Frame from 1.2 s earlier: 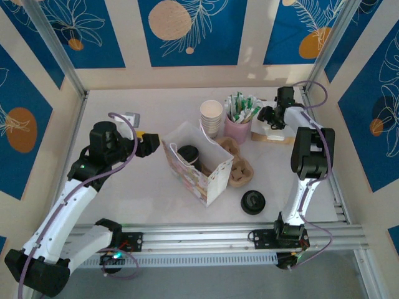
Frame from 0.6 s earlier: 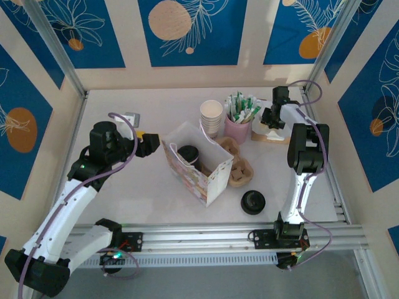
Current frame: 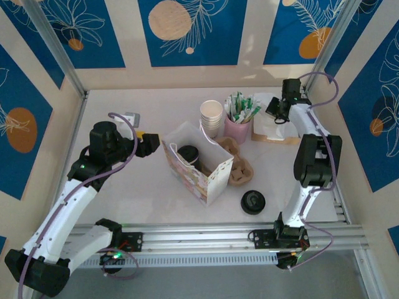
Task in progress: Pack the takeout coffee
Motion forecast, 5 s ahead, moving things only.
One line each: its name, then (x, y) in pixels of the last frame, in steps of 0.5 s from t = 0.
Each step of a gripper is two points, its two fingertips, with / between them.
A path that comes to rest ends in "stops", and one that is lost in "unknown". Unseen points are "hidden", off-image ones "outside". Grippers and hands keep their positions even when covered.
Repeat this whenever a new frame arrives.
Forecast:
white paper napkin: (272, 112) (281, 82) (238, 104) (196, 127) (182, 138) (186, 141) (190, 144) (189, 149) (193, 152) (197, 155) (199, 152)
robot's right gripper: (274, 111)/(274, 111) (283, 89)/(283, 90) (223, 102)/(223, 102) (196, 135)/(197, 134) (197, 145)/(197, 145) (199, 153)/(199, 153) (198, 160)/(199, 160) (195, 160)/(196, 160) (192, 157)/(202, 153) (195, 143)/(207, 137) (197, 140)/(209, 134)

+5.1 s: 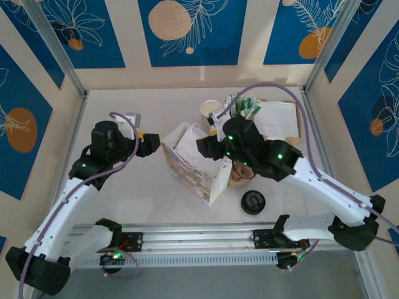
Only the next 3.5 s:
robot's left gripper: (145, 134)/(159, 135) (116, 132)/(141, 130) (109, 143)/(134, 139) (106, 146)/(129, 142) (113, 146)/(136, 146) (115, 142)/(138, 142) stops
robot's right gripper: (200, 140)/(212, 134) (237, 138)/(255, 129) (268, 145)/(286, 147) (261, 146)/(277, 147) (256, 142)/(272, 141) (254, 139)/(270, 139) (253, 139)/(274, 139) (253, 139)/(274, 139)

